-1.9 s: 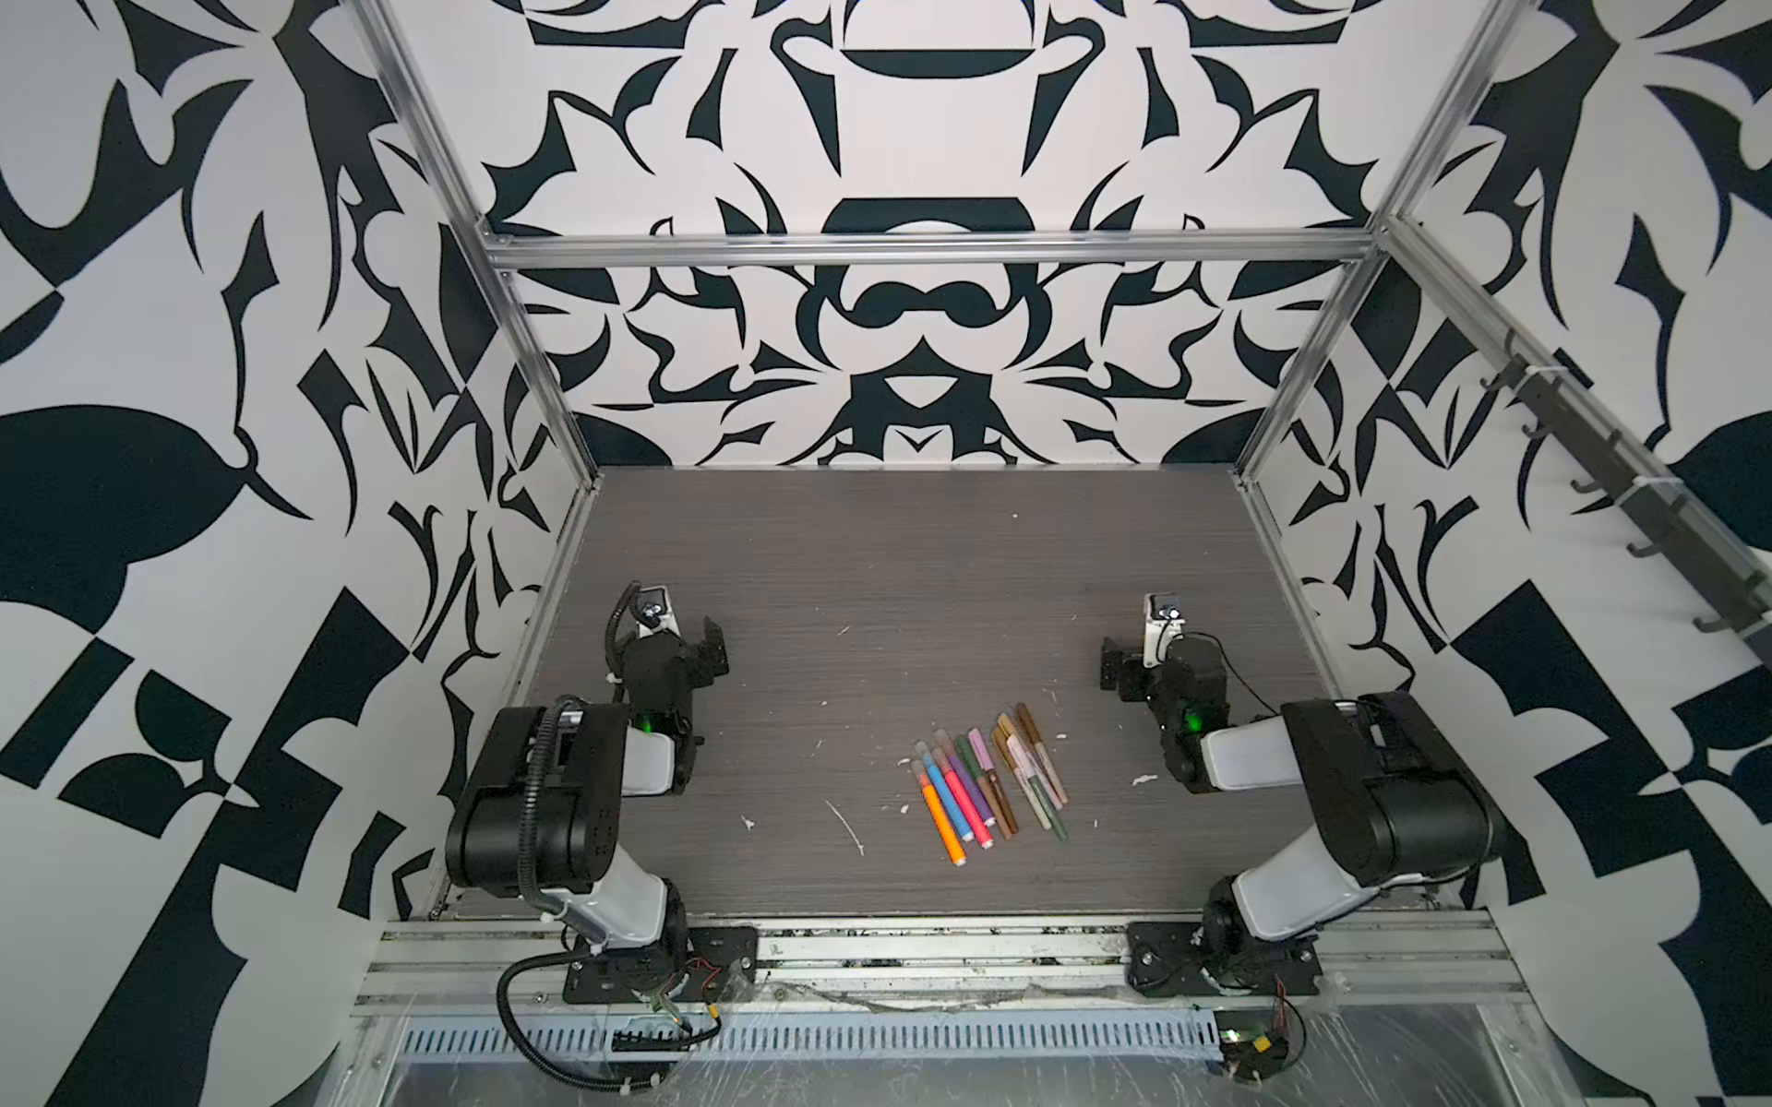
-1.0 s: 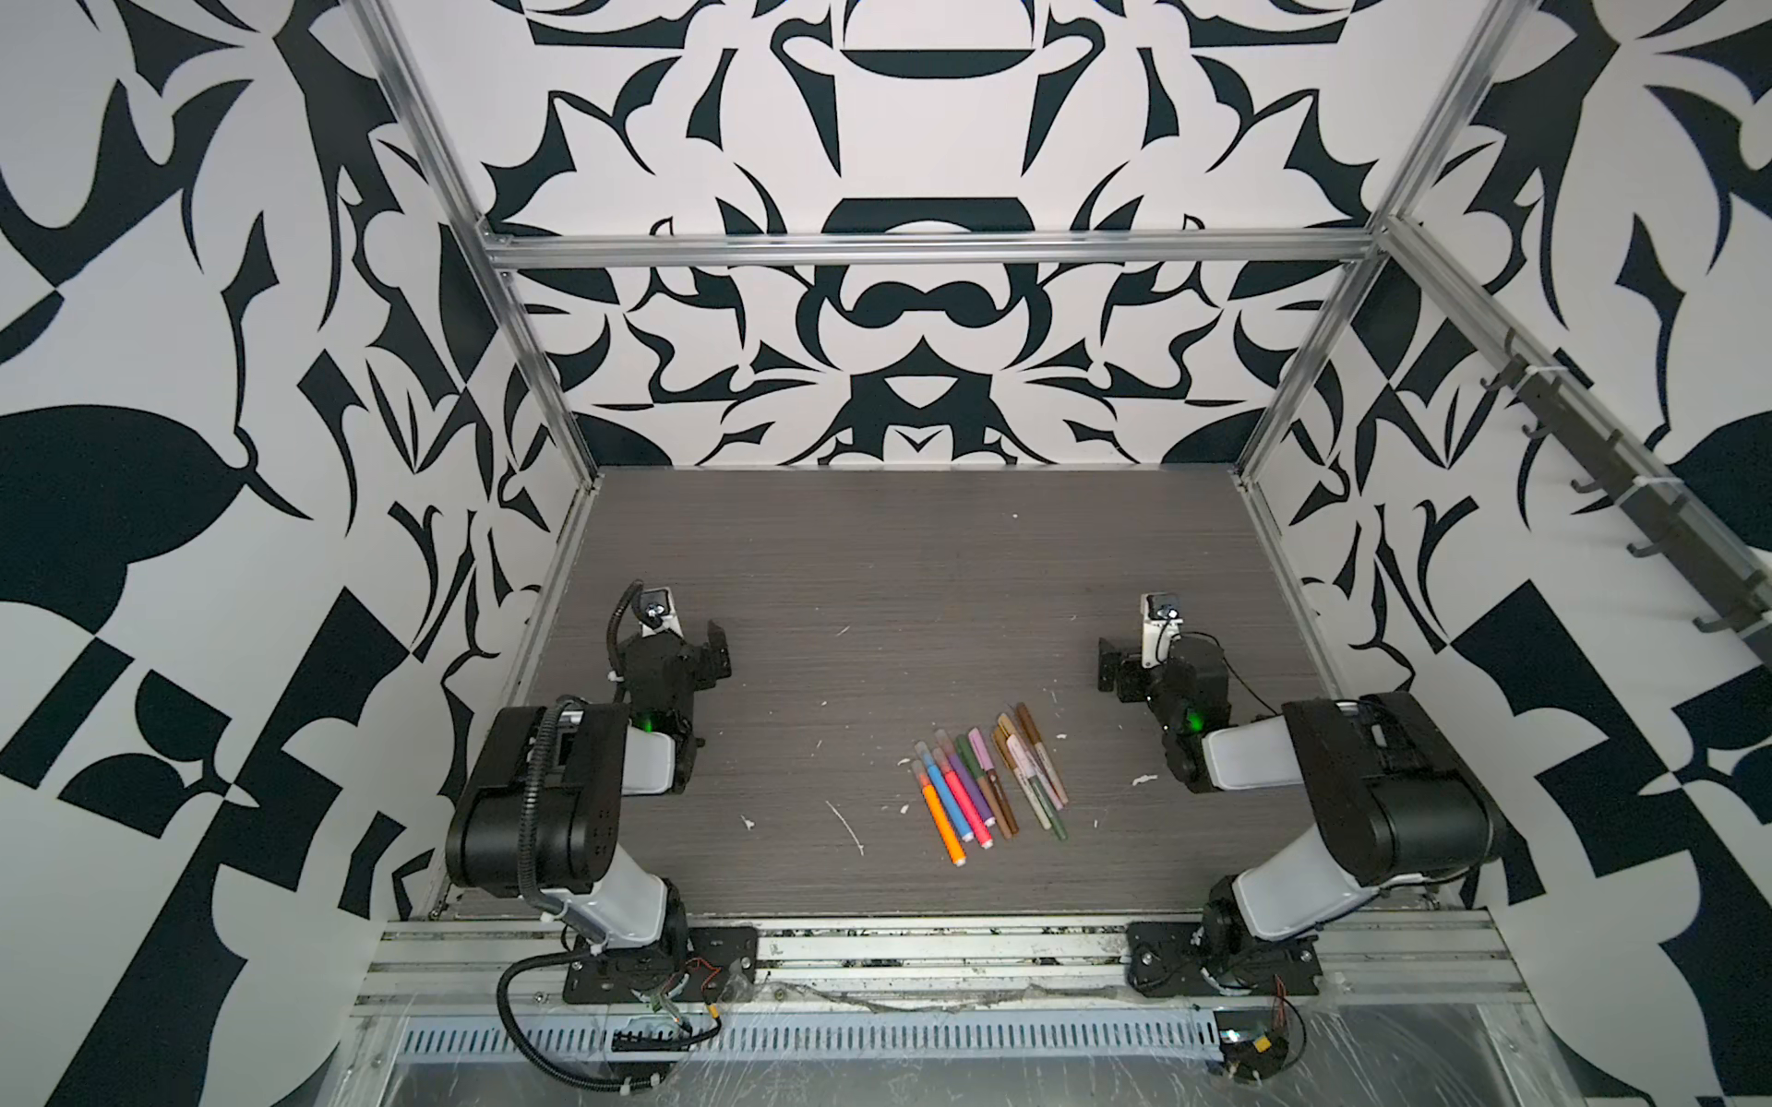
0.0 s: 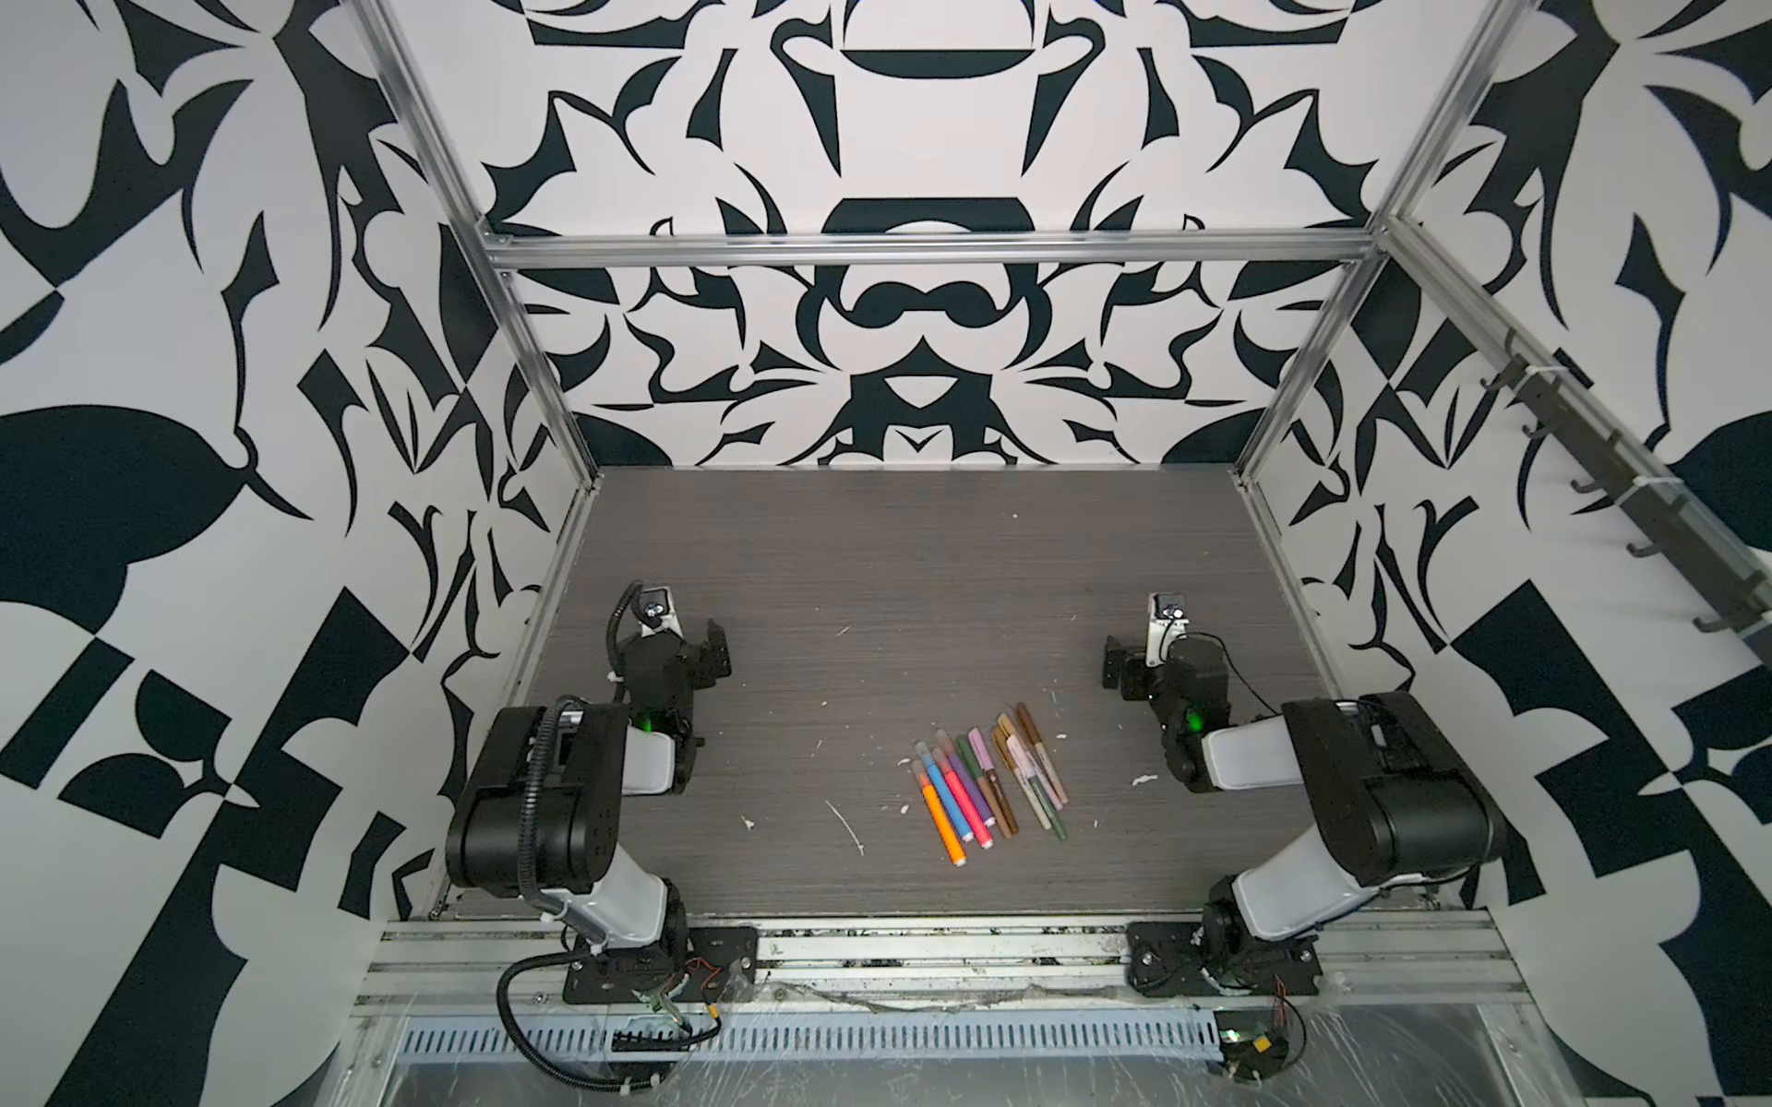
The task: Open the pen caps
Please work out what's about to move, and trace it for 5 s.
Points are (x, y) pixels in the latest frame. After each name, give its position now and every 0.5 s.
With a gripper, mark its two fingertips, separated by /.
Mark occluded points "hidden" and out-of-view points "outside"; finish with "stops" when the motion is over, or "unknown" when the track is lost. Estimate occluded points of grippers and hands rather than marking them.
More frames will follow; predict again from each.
robot's left gripper: (638, 635)/(707, 622) (636, 635)/(705, 621) (782, 574)/(858, 579) (766, 656)/(836, 643) (765, 659)/(834, 640) (766, 666)/(833, 644) (767, 667)/(834, 646) (769, 672)/(835, 650) (773, 676)/(836, 648) (769, 683)/(834, 656) (822, 681)/(885, 659)
robot's right gripper: (1111, 640)/(1178, 639) (1121, 620)/(1191, 622) (1092, 623)/(1143, 638) (1042, 768)/(1062, 765) (1048, 791)/(1069, 787) (1049, 796)/(1069, 793) (1045, 784)/(1068, 781) (1049, 779)/(1060, 777) stops

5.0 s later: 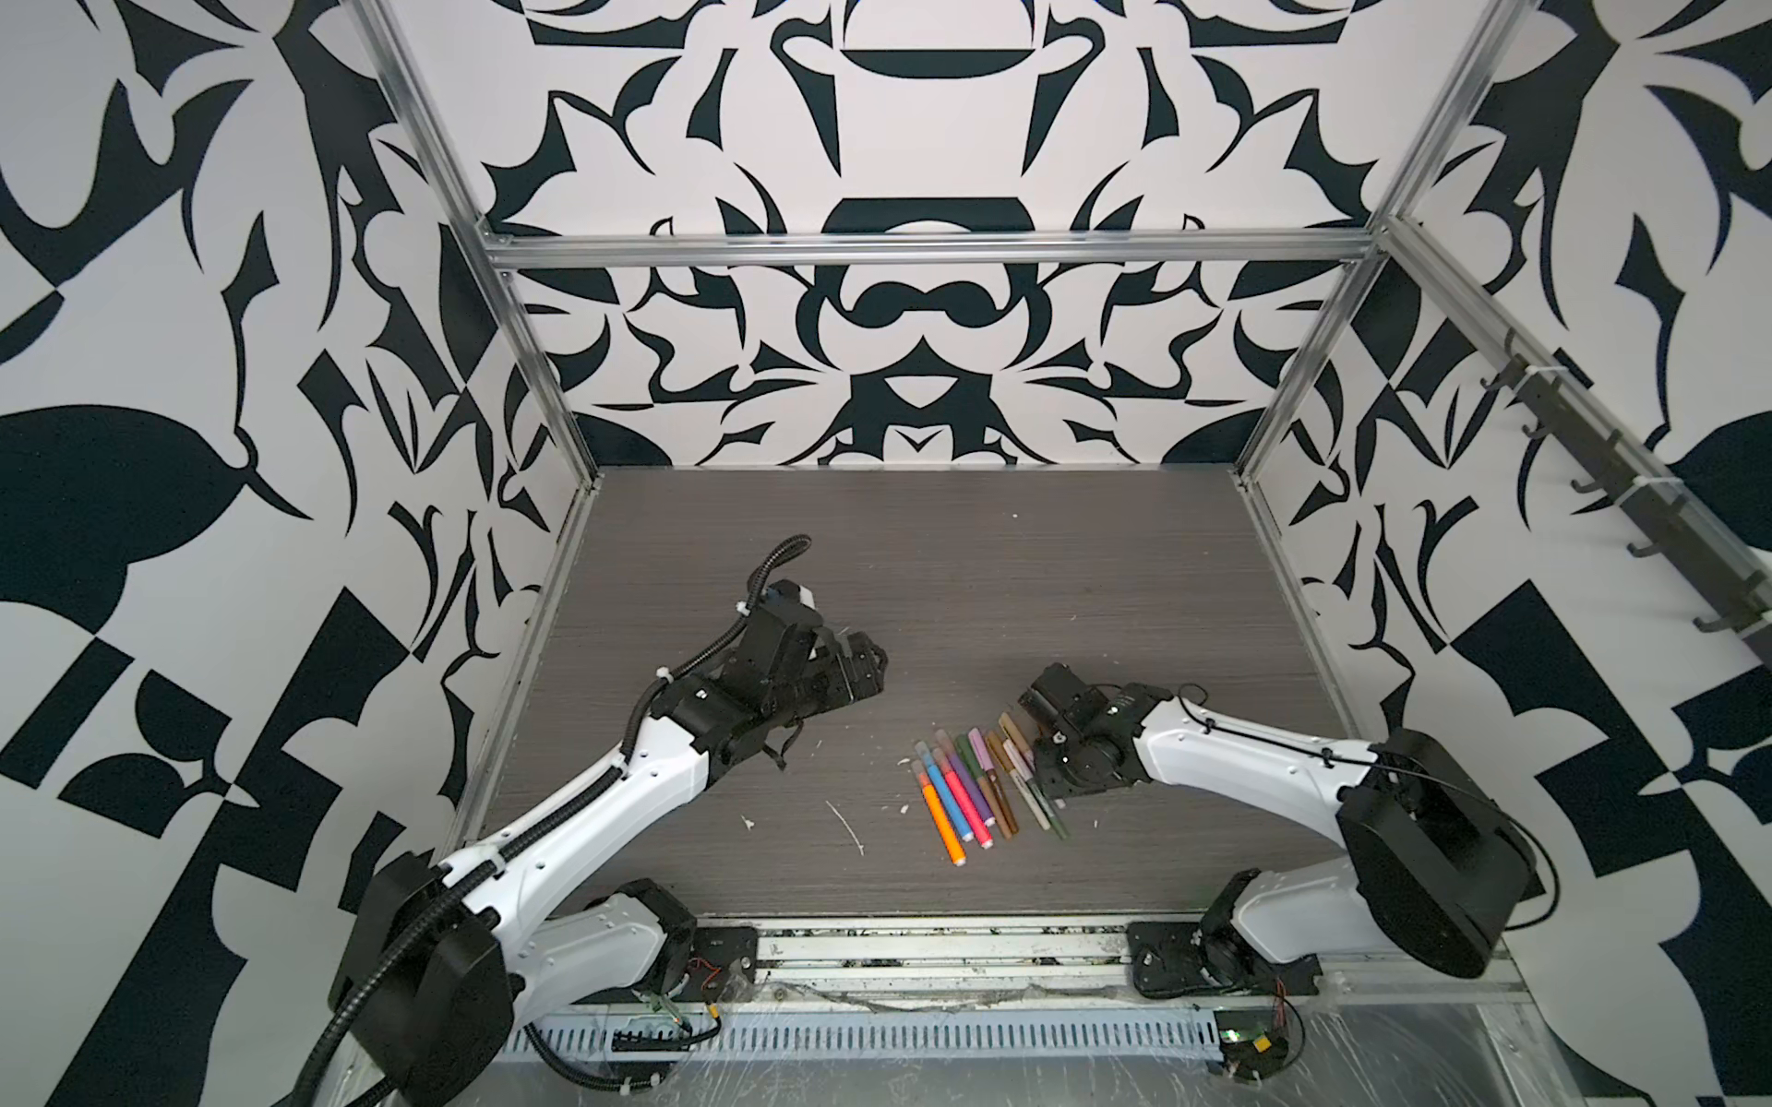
brown pen cap: hidden hidden (994, 697) (932, 733) (923, 731) (923, 719) (921, 715) (917, 718) (914, 718) hidden hidden
beige pen body: hidden hidden (1011, 744) (955, 780) (948, 778) (948, 766) (944, 762) (938, 765) (933, 765) (951, 756) (982, 744)
robot's left gripper: (822, 681)/(885, 659) (857, 731)/(910, 701) (882, 719)/(921, 693) (900, 734)/(940, 708) (912, 732)/(943, 711) (932, 728)/(941, 723) (916, 734)/(942, 718) (918, 722)/(929, 716) (917, 723)/(924, 720) (910, 703)/(916, 700) (856, 579)/(862, 575)
robot's right gripper: (1059, 777)/(1066, 776) (1059, 777)/(1063, 777) (1028, 761)/(1032, 761) (957, 805)/(960, 804) (945, 797)/(949, 795) (942, 780)/(946, 779) (942, 779)/(945, 778) (932, 785)/(935, 784) (925, 783)/(943, 777) (919, 773)/(923, 771) (965, 798)/(970, 796)

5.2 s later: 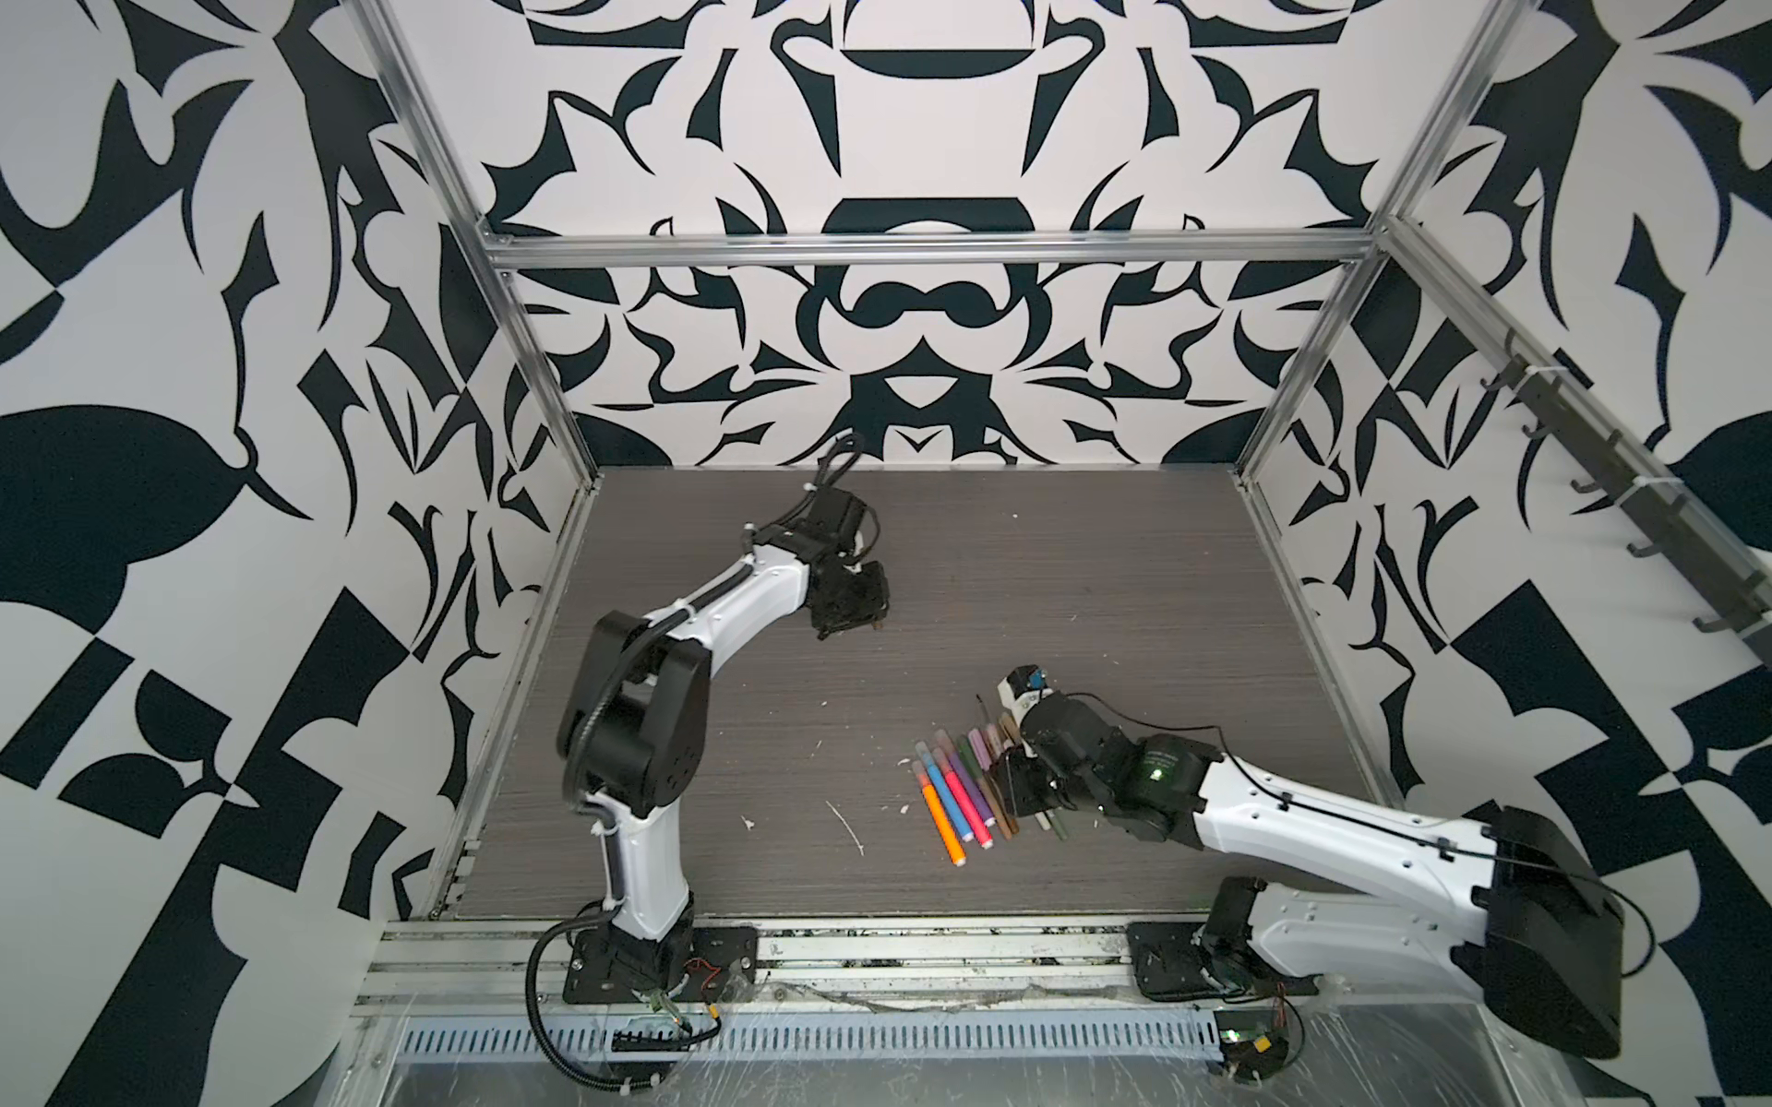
beige pen body: (994, 739) (1043, 732) (1052, 731) (1052, 731) hidden hidden hidden hidden (972, 639) stops
robot's left gripper: (878, 616)/(885, 614) (901, 637)/(909, 637) (897, 640)/(906, 640) (891, 640)/(913, 639) (860, 632)/(883, 626) (864, 645)/(877, 640) (860, 660)/(872, 656) (864, 652)/(875, 648) (874, 646)/(885, 642) (887, 643)/(893, 641) (891, 644)/(897, 642)
robot's right gripper: (994, 771)/(999, 770) (1042, 760)/(1047, 760) (1043, 761)/(1048, 760) (1044, 762)/(1049, 762) (1003, 685)/(1008, 685) (971, 652)/(976, 652) (966, 653)/(979, 652) (957, 652)/(985, 650) (1012, 675)/(1041, 675) (1029, 695)/(1059, 696) (1037, 695)/(1065, 698)

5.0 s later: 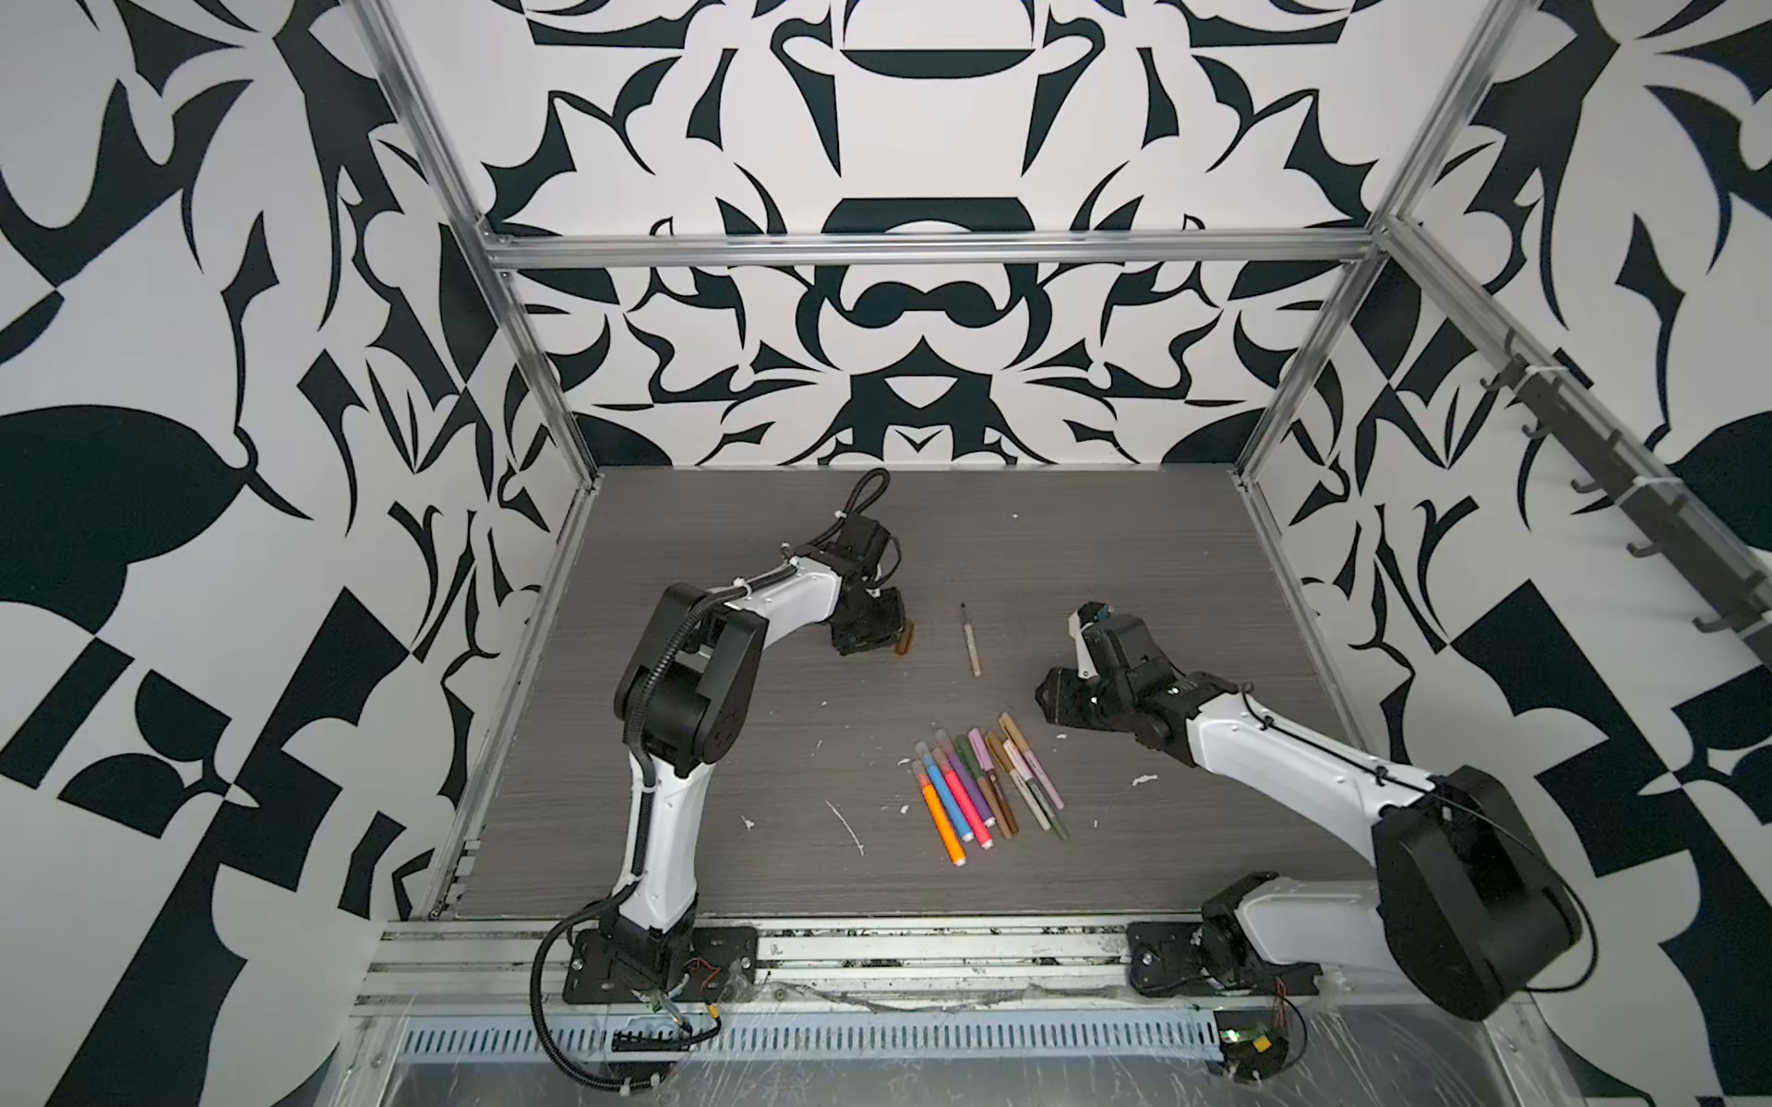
tan pen cap: (1011, 731) (1011, 731) (1011, 731) (1011, 731) (1011, 731) (1011, 731) (1009, 731) hidden hidden (944, 673) (942, 671)
light pink pen body: (1038, 772) (1038, 772) (1038, 772) (1038, 772) (1038, 772) (1038, 772) (1038, 772) hidden hidden (963, 722) (961, 720)
robot's left gripper: (891, 644)/(897, 642) (891, 644)/(898, 642) (891, 644)/(900, 642) (891, 644)/(902, 641) (889, 647)/(896, 646) (877, 668)/(886, 666) (885, 647)/(897, 643) (877, 644)/(890, 640) (855, 635)/(856, 634) (918, 649)/(936, 639) (938, 669)/(951, 662)
robot's right gripper: (1037, 695)/(1065, 698) (1036, 695)/(1065, 698) (1037, 694)/(1065, 698) (1037, 694)/(1065, 698) (1045, 708)/(1070, 711) (1041, 779)/(1059, 777) (1048, 789)/(1062, 787) (1043, 789)/(1055, 786) (1030, 769)/(1035, 768) (970, 738)/(975, 738) (955, 730)/(959, 729)

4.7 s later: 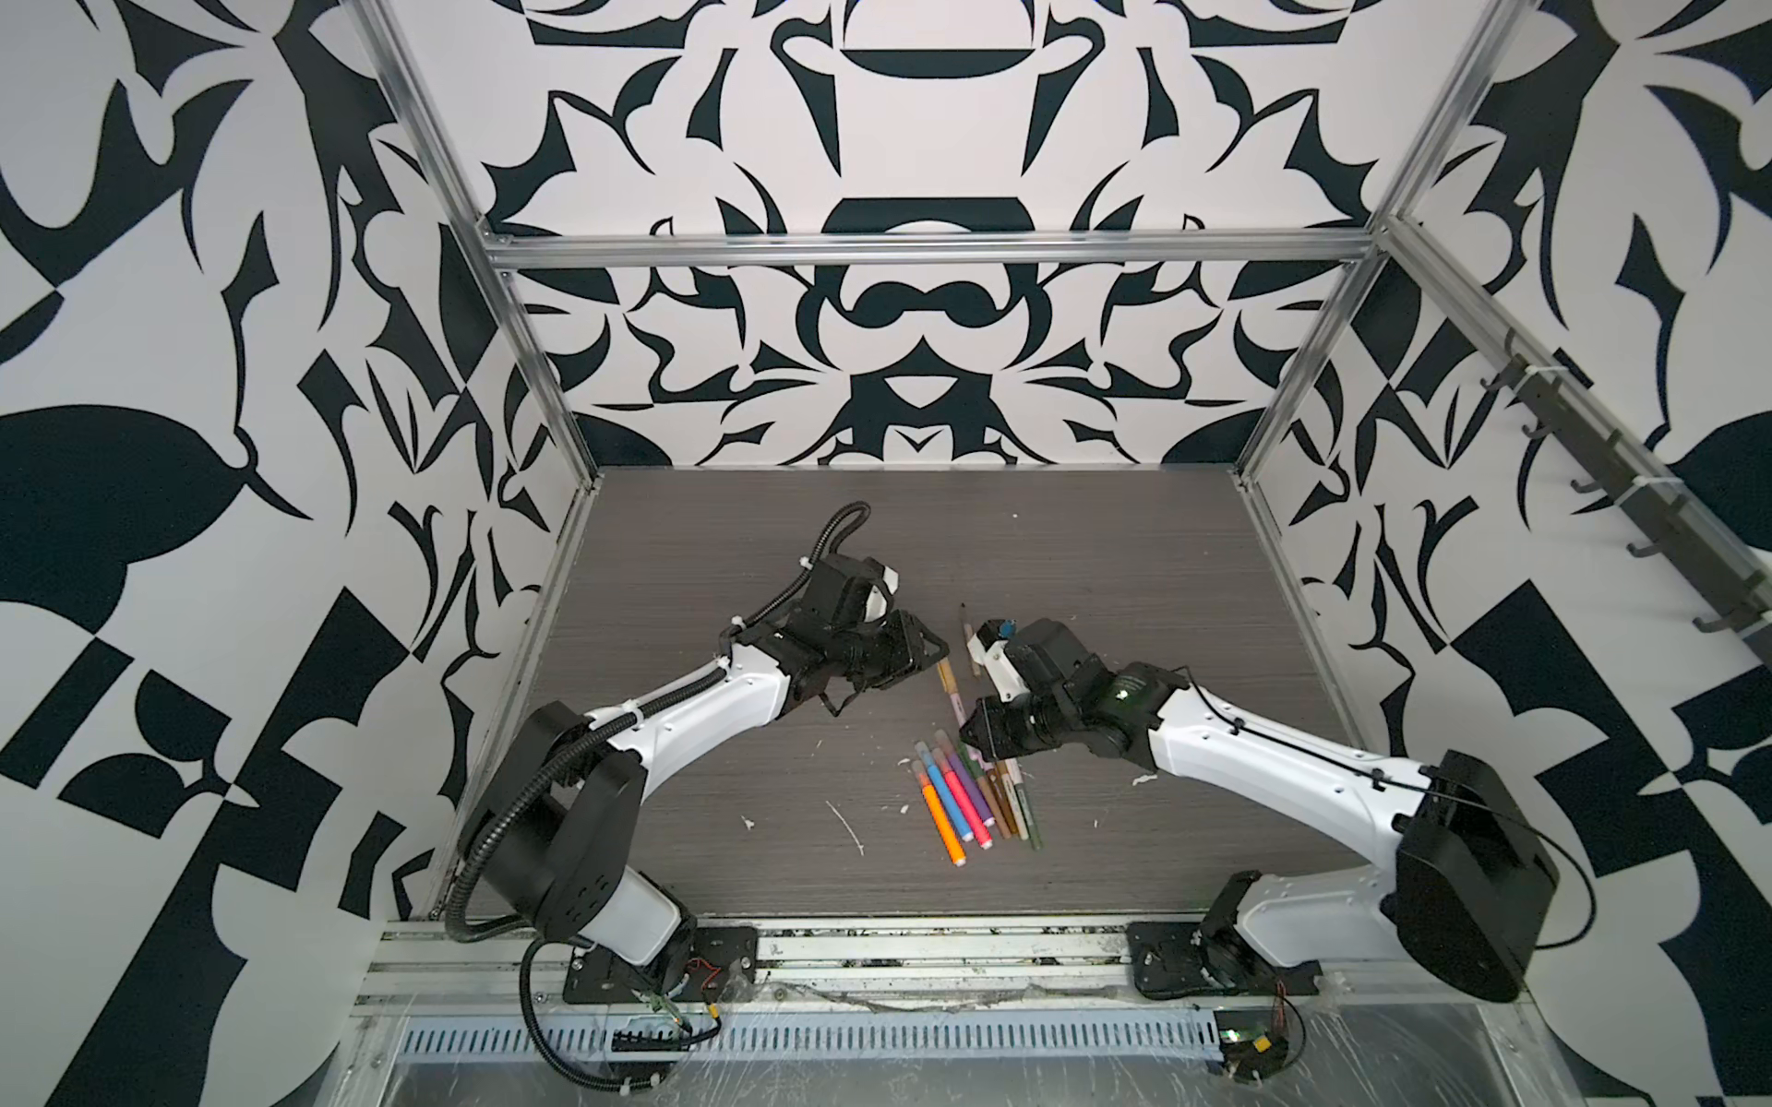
tan pen cap: (944, 673) (940, 670) (912, 645) (877, 612) (860, 615) (871, 648) (883, 642) (893, 639) stops
light pink pen body: (963, 722) (959, 718) (968, 732) (981, 754) (1006, 757) (1033, 741) (1033, 739) (1033, 739) (1033, 739) (1024, 679) (997, 649)
robot's left gripper: (931, 659)/(948, 650) (945, 666)/(951, 663) (946, 665)/(952, 662) (899, 609)/(905, 606) (862, 627)/(869, 625) (877, 644)/(883, 641) (890, 641)/(896, 638) (890, 640)/(902, 635) (889, 640)/(902, 634) (870, 620)/(884, 615) (822, 613)/(839, 607)
robot's right gripper: (962, 736)/(966, 735) (954, 729)/(958, 728) (944, 722)/(958, 720) (943, 744)/(947, 743) (1001, 760)/(1004, 760) (1027, 757)/(1030, 757) (1026, 758)/(1030, 758) (1027, 758)/(1030, 759) (1027, 758)/(1030, 758) (1028, 697)/(1032, 697) (988, 657)/(991, 658)

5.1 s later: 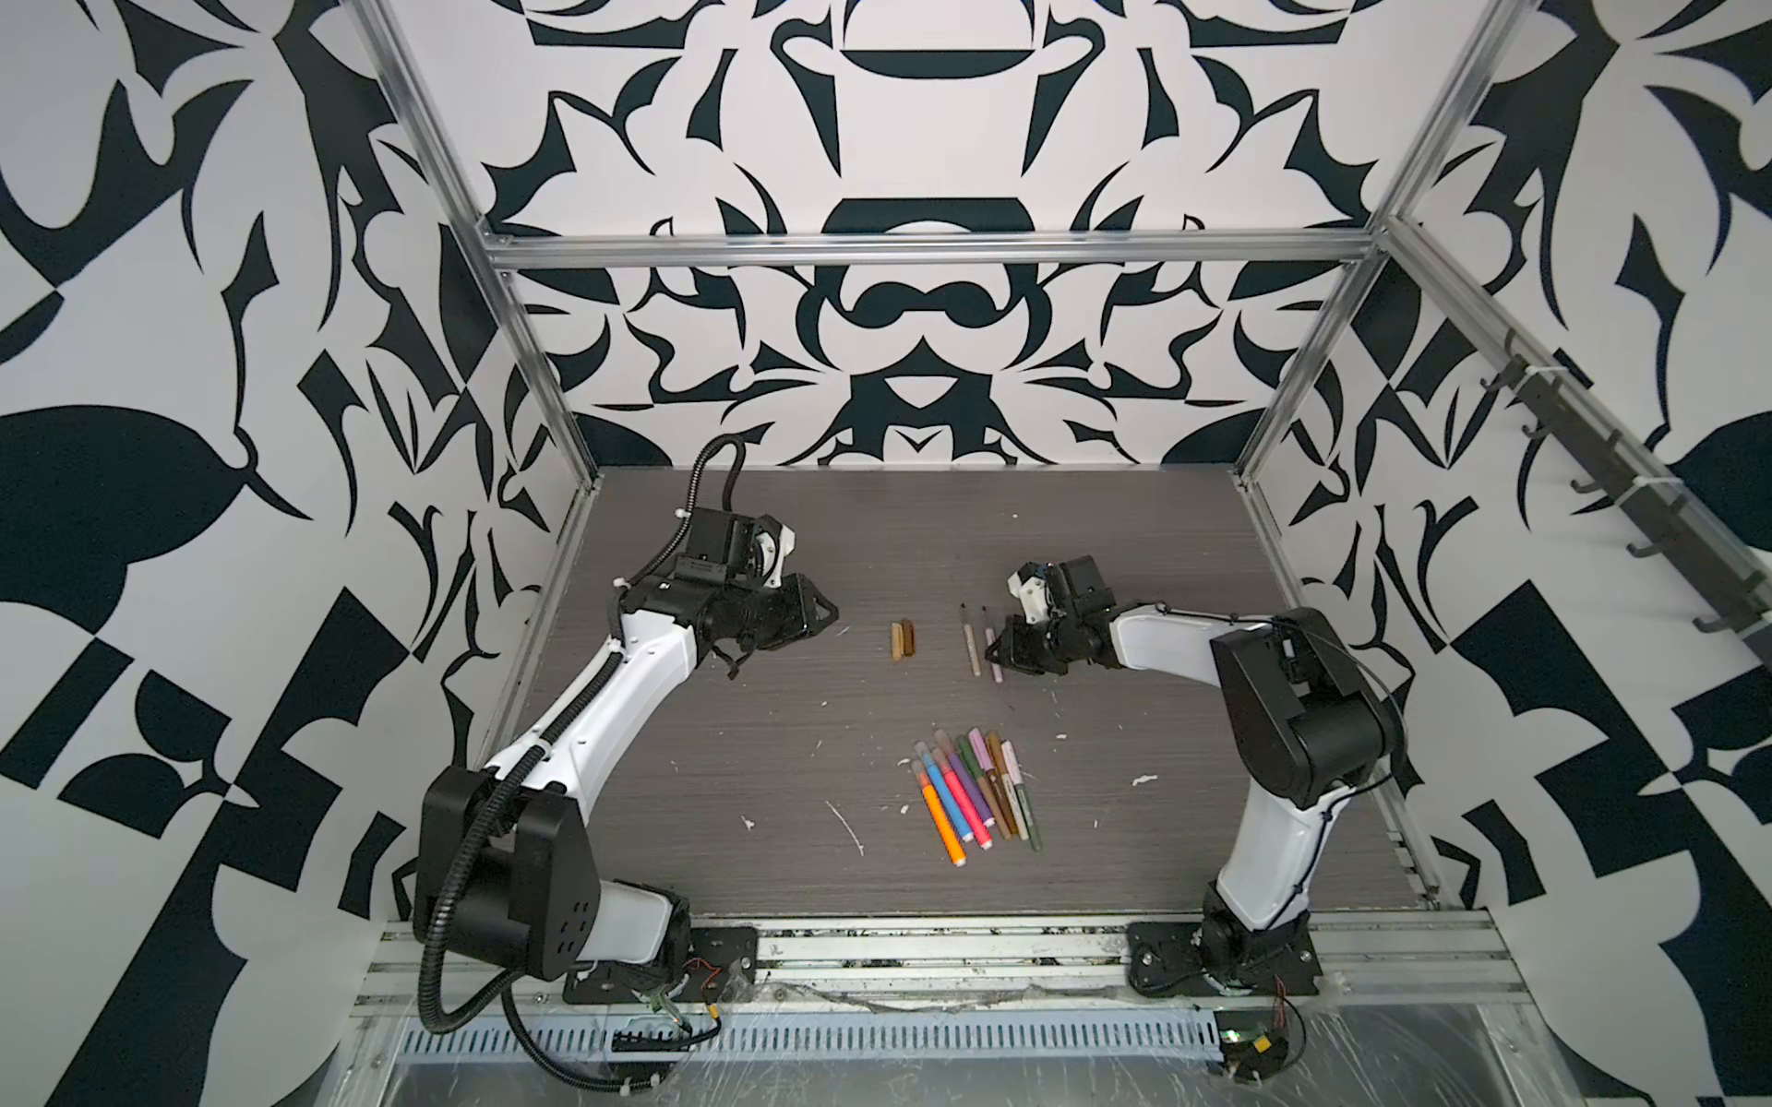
green pen with pale pink cap: (1022, 794) (1022, 794) (1022, 794) (1022, 794) (1022, 794) (1022, 794) (1022, 794) hidden hidden (1027, 764) (1016, 755)
robot's left gripper: (821, 621)/(838, 614) (823, 627)/(840, 620) (824, 627)/(841, 621) (826, 627)/(843, 620) (826, 631)/(843, 623) (833, 634)/(848, 626) (834, 635)/(849, 626) (835, 634)/(850, 626) (840, 644)/(855, 635) (878, 685)/(894, 678) (901, 698)/(918, 690)
robot's right gripper: (987, 655)/(990, 656) (986, 650)/(988, 650) (980, 647)/(992, 651) (980, 646)/(992, 651) (1017, 723)/(1031, 723) (1031, 809)/(1045, 807) (1028, 811)/(1042, 809) (1028, 813)/(1040, 812) (1027, 810)/(1041, 808) (1033, 799)/(1039, 798) (1011, 774)/(1017, 774)

